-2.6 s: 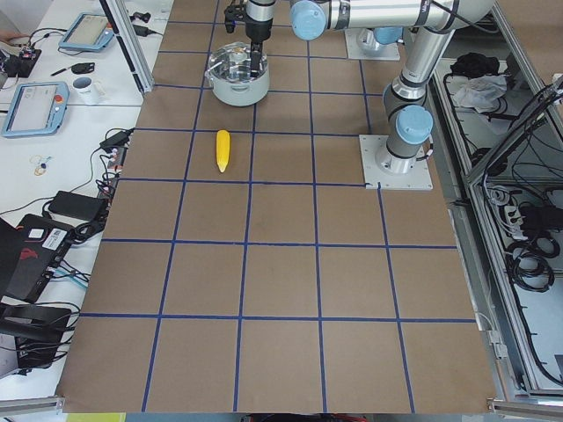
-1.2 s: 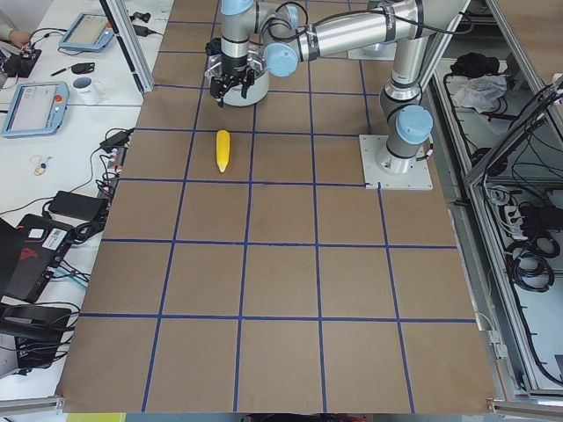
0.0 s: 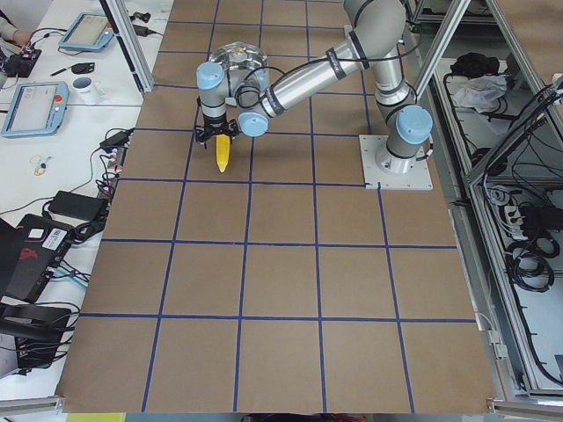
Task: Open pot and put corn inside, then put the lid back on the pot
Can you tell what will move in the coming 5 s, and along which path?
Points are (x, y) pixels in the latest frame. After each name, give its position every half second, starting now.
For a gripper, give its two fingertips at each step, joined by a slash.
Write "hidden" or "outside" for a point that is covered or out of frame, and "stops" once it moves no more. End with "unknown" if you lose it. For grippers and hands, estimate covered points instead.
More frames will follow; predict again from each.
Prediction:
yellow corn cob: (223, 150) (223, 150) (223, 150) (222, 150) (221, 151) (221, 147) (223, 134) (227, 112) (231, 91) (231, 86) (231, 86)
robot's left gripper: (208, 150)/(231, 145) (208, 154)/(231, 149) (209, 157)/(232, 152) (211, 159)/(232, 154) (217, 160)/(227, 157) (216, 156)/(226, 153) (220, 141)/(228, 139) (223, 118)/(232, 117) (227, 95)/(236, 95) stops
robot's right gripper: outside outside outside outside outside outside outside outside outside outside (239, 10)/(242, 0)

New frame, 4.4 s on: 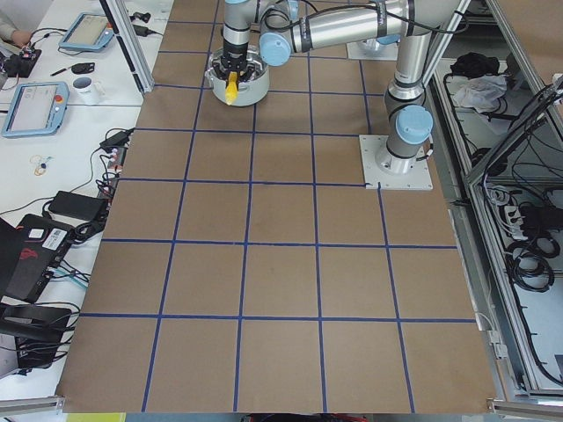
yellow corn cob: (231, 86) (231, 86) (230, 86) (230, 86) (230, 86) (231, 86) (232, 86) (232, 86) (234, 76) (236, 64) (237, 62)
robot's left gripper: (227, 91)/(236, 92) (227, 91)/(236, 92) (227, 91)/(235, 92) (227, 91)/(236, 92) (227, 91)/(236, 92) (227, 90)/(236, 91) (227, 90)/(235, 91) (228, 91)/(236, 91) (232, 82)/(240, 82) (232, 68)/(239, 69) (232, 63)/(240, 64)
robot's right gripper: outside (242, 5)/outside (229, 33)/(234, 23) (231, 55)/(236, 44) (233, 59)/(236, 49) (234, 60)/(236, 53) (233, 50)/(234, 43) (240, 18)/(241, 12) outside outside outside

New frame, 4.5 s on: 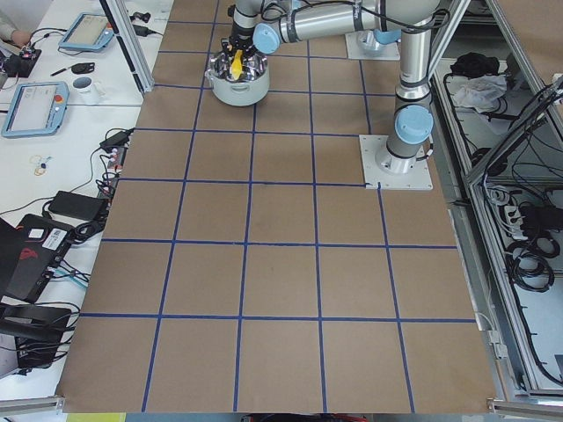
robot's left gripper: (231, 68)/(239, 68) (233, 63)/(240, 63) (235, 63)/(242, 63) (233, 65)/(241, 66) (226, 59)/(247, 59) (226, 52)/(247, 50) (215, 67)/(235, 60) (218, 73)/(232, 60) (231, 74)/(236, 56) (236, 79)/(239, 63) (237, 80)/(240, 64)
robot's right gripper: outside outside outside outside outside outside outside (248, 3)/outside (236, 29)/(236, 23) (232, 45)/(234, 39) (232, 54)/(234, 48)

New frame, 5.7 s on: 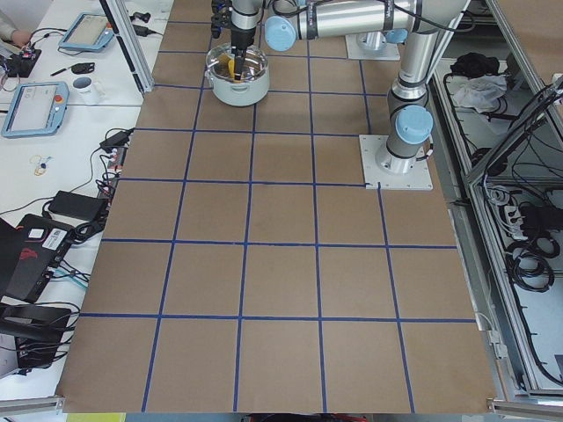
robot's right gripper: (232, 56)/(233, 50) (233, 57)/(234, 51) (235, 58)/(236, 52) (235, 58)/(235, 52) (234, 58)/(235, 52) (234, 58)/(235, 52) (233, 58)/(234, 51) (234, 59)/(235, 53) (234, 60)/(236, 48) (235, 43)/(237, 32) (259, 4)/outside

